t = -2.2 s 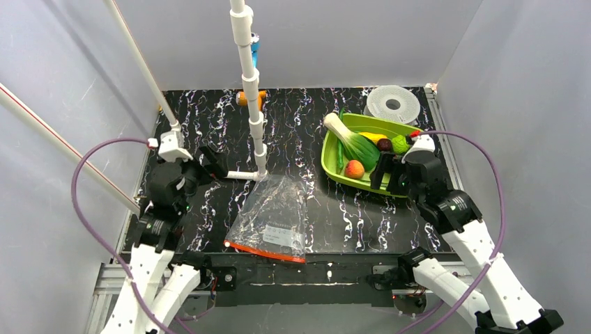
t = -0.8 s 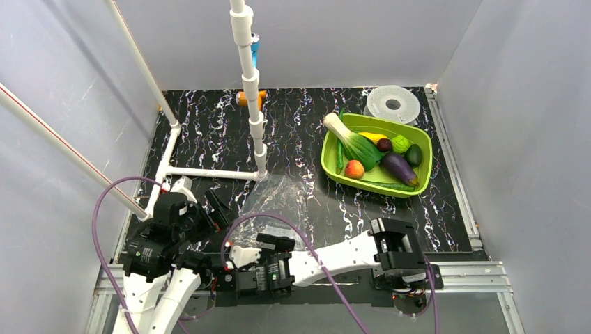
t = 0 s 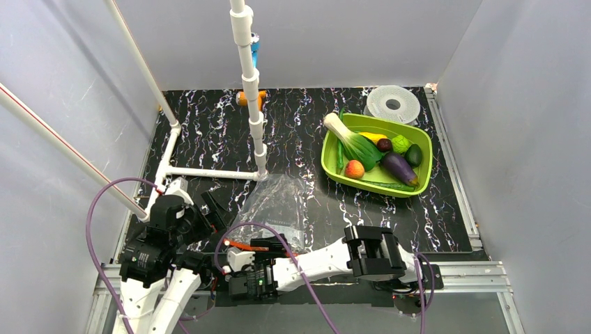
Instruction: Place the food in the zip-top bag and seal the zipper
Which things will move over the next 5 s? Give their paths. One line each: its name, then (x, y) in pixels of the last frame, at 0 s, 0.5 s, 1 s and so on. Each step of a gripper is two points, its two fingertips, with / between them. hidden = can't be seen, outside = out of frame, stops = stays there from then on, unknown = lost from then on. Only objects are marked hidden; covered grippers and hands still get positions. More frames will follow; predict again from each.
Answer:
clear zip-top bag with orange zipper: (271, 220) (267, 212) (263, 204) (258, 196) (256, 192) (254, 194) (231, 196) (225, 211) (238, 216) (232, 215) (230, 215)
robot's left gripper: (209, 225)/(233, 216) (206, 226)/(231, 216) (196, 224)/(220, 214) (203, 221)/(223, 215) (223, 223)/(239, 217) (225, 205)/(241, 200) (228, 193)/(235, 192) (198, 182)/(198, 182) (233, 199)/(233, 199) (240, 200)/(240, 200) (243, 195)/(243, 195)
robot's right gripper: (278, 254)/(281, 235) (278, 239)/(278, 237) (275, 222)/(275, 222) (268, 209)/(268, 209) (252, 202)/(252, 202) (251, 205)/(251, 205) (246, 206)/(246, 206) (235, 207)/(235, 207) (277, 228)/(277, 228) (286, 217)/(295, 215) (330, 167)/(356, 170)

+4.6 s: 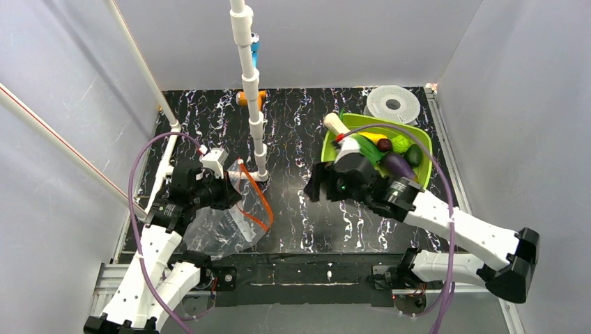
orange-red peach: hidden (355, 169) (355, 169) (356, 170) (337, 172) (304, 179) (268, 191) (257, 207) (258, 221) stops
robot's right gripper: (304, 189)/(330, 186) (350, 158)/(376, 164) (347, 165)/(373, 168) (349, 171)/(367, 172) (352, 158)/(371, 161) (279, 190)/(294, 187) (248, 201)/(263, 196) (247, 201)/(266, 195) (252, 197)/(272, 190) (265, 208)/(280, 204) (270, 216)/(270, 216)

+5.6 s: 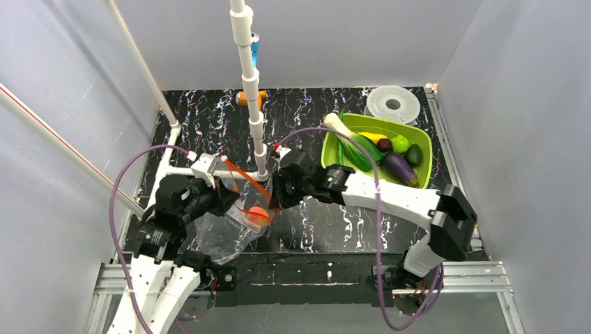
clear zip-top bag with orange zipper: (234, 214) (243, 200) (240, 200) (229, 197) (236, 199) (245, 201) stops
orange-red peach: (258, 217) (259, 209) (256, 210) (228, 219) (236, 230) (246, 233) stops
robot's left gripper: (239, 193)/(239, 193) (228, 191)/(228, 191) (237, 195)/(237, 195) (218, 193)/(218, 193) (227, 196)/(227, 196) (233, 193)/(233, 193) stops
robot's right gripper: (269, 207)/(269, 207) (272, 196)/(272, 196) (253, 205)/(253, 205) (258, 196)/(258, 196) (258, 206)/(263, 204) (292, 177)/(315, 171) (376, 147)/(406, 151) (384, 167)/(410, 161) (383, 165)/(407, 159) (385, 166)/(406, 160) (379, 149)/(403, 147)

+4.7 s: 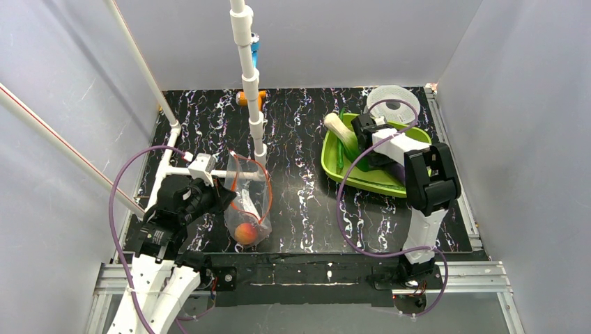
purple eggplant: (399, 170) (389, 162) (350, 155) (311, 163) (281, 172) (250, 181) (247, 200) (244, 220) stops
robot's right gripper: (385, 166)/(406, 160) (379, 149)/(403, 147) (330, 146)/(352, 146) (264, 171)/(275, 158) (232, 180)/(252, 167) (234, 181)/(257, 170) (237, 186)/(261, 174) (258, 173)/(284, 161) (329, 160)/(358, 158) (375, 139)/(398, 152) (383, 136)/(400, 152)

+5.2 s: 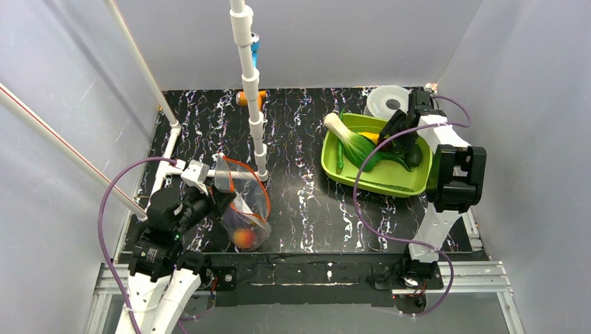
dark red plum: (384, 145) (382, 145) (381, 145) (381, 145) (383, 146) (385, 147) (386, 148) (376, 148) (351, 150) (279, 173) (248, 182)
bumpy light green fruit: hidden hidden hidden hidden hidden hidden (410, 145) hidden hidden (395, 145) (395, 145)
robot's right gripper: (380, 138)/(393, 149) (375, 138)/(388, 149) (375, 141)/(385, 149) (383, 147)/(383, 148) (379, 142)/(390, 151) (379, 142)/(391, 151) (379, 147)/(389, 153) (383, 142)/(394, 149) (320, 163)/(332, 163) (257, 188)/(268, 178) (247, 191)/(261, 182)

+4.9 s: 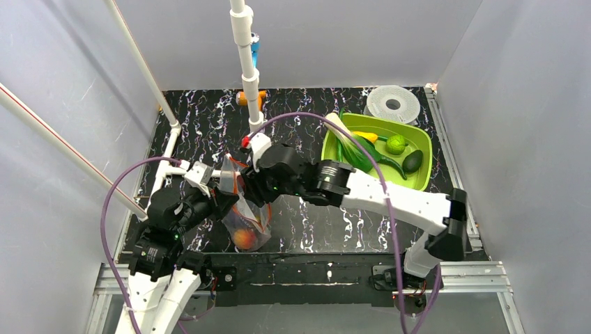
dark red plum: (248, 182) hidden (249, 201) stops
yellow corn cob: (363, 137) (363, 137) (363, 137) (363, 137) (363, 137) (363, 137) (363, 137) (363, 137) (363, 142) (369, 139) (387, 140)
green and white bok choy: (354, 143) (354, 143) (354, 143) (354, 143) (354, 143) (354, 143) (354, 143) (354, 144) (354, 154) stops
curved green chili pepper: (390, 162) (390, 162) (390, 162) (390, 162) hidden (390, 162) (390, 162) (390, 163) (393, 171) stops
robot's right gripper: (245, 195)/(257, 185) (245, 194)/(268, 179) (254, 191)/(278, 176) (285, 176)/(314, 165) (350, 155)/(378, 162) (372, 147)/(395, 161) (362, 121)/(380, 137) (361, 130)/(379, 145) (363, 132)/(373, 140) (373, 131)/(378, 134) (390, 128)/(396, 132)

